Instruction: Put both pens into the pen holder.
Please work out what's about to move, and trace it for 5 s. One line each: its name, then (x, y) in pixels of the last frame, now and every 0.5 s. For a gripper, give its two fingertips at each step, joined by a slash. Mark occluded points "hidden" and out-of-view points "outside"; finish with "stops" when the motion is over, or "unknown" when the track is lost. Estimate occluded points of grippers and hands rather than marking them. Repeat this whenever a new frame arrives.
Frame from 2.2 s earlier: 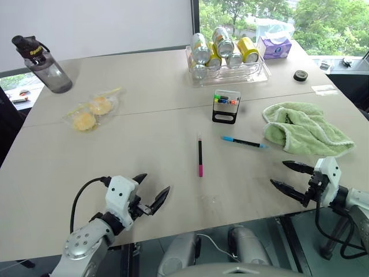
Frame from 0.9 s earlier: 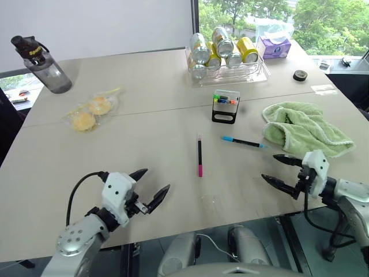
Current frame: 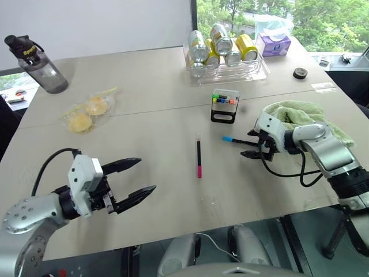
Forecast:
black pen with blue cap: (244, 142) (243, 141) (219, 135) (191, 128) (175, 128) (183, 144) (188, 141) (192, 137) (199, 114) (206, 85) (210, 94)
left gripper: (142, 159)/(156, 186) (143, 168)/(155, 198) (149, 145)/(162, 168) (157, 118)/(171, 133) (172, 112)/(180, 116) (186, 129)/(187, 133) (181, 120)/(187, 128) (176, 112)/(186, 124) (165, 106)/(181, 119) (158, 105)/(178, 120) (166, 109)/(184, 126)
right gripper: (247, 133)/(240, 153) (244, 140)/(242, 144) (221, 134)/(220, 139) (195, 127)/(194, 133) (182, 124)/(181, 134) (193, 134)/(191, 156) (194, 134)/(191, 150) (194, 134)/(191, 145) (198, 109)/(193, 116) (205, 75)/(198, 81) (211, 78)/(202, 86)

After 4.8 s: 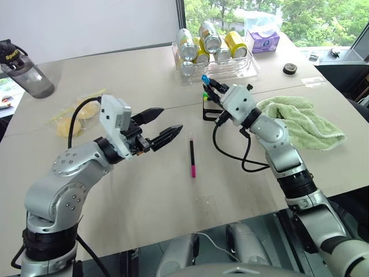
black pen with blue cap: (208, 90) (212, 99) (213, 104) (215, 104) (217, 104) (218, 106) (220, 106) (220, 106) (219, 106) stops
black pen with pink cap: (192, 156) (192, 156) (193, 156) (195, 155) (197, 154) (190, 154) (201, 143) (221, 131) (228, 114) (231, 71) (217, 83)
left gripper: (164, 109)/(183, 125) (168, 109)/(186, 126) (173, 116)/(192, 131) (183, 128)/(203, 137) (189, 150)/(205, 152) (189, 150)/(195, 151) (203, 138)/(207, 140) (220, 129)/(225, 133) (208, 125)/(221, 134) (182, 116)/(203, 128) (184, 115)/(205, 127)
right gripper: (208, 80)/(203, 85) (214, 75)/(201, 89) (222, 86)/(204, 109) (230, 126)/(220, 152) (244, 148)/(236, 174) (242, 145)/(234, 170) (233, 128)/(223, 144) (226, 114)/(217, 119) (230, 97)/(222, 101) (229, 55)/(222, 61) (215, 69)/(207, 75)

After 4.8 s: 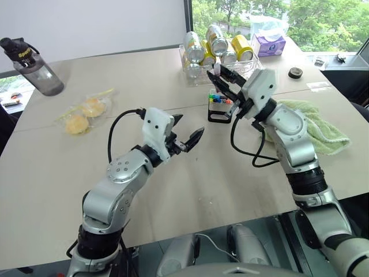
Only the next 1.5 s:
black pen with pink cap: (217, 80) (216, 89) (219, 105) (220, 106)
left gripper: (183, 115)/(204, 127) (186, 115)/(208, 128) (183, 114)/(205, 127) (163, 144)/(183, 155)
right gripper: (216, 65)/(207, 71) (213, 76)/(206, 82) (221, 61)/(201, 87) (232, 121)/(219, 143)

